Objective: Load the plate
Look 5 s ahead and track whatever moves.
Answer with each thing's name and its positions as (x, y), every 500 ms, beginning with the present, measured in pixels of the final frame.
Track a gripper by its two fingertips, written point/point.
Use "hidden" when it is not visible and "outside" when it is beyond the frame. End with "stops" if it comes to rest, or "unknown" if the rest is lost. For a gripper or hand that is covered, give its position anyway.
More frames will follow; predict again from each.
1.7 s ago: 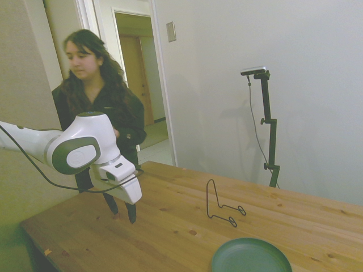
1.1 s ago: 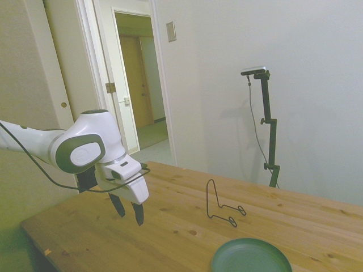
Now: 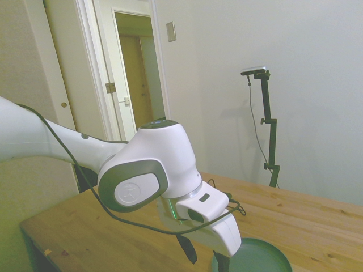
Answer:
green plate: (252, 267) (252, 267) (252, 267) (252, 267) (252, 267) (254, 268) (256, 269) (263, 271) (270, 266) (269, 239) (255, 195)
gripper: outside/(194, 259) (236, 265)/(208, 252) (240, 261)/(214, 249) (236, 263)/(210, 252) (239, 261)/(213, 254) (239, 260)/(214, 255) (236, 262)/(218, 258) (231, 263)/(224, 262) (233, 258)/(233, 258) (241, 198)/(241, 198) (229, 171)/(229, 171)

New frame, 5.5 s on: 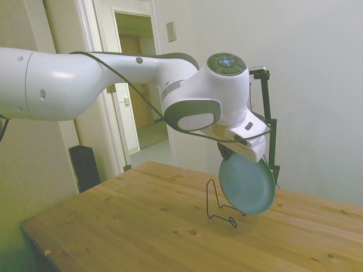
green plate: (247, 182) (239, 178) (230, 174) (223, 172) (219, 173) (220, 178) (222, 184) (223, 188) (224, 190) stops
gripper: (227, 160)/(227, 160) (225, 154)/(225, 154) (218, 149)/(218, 149) (214, 149)/(214, 149) (212, 150)/(212, 150) (213, 153)/(213, 153) (216, 160)/(216, 160) (217, 163)/(217, 163) (218, 166)/(218, 166) stops

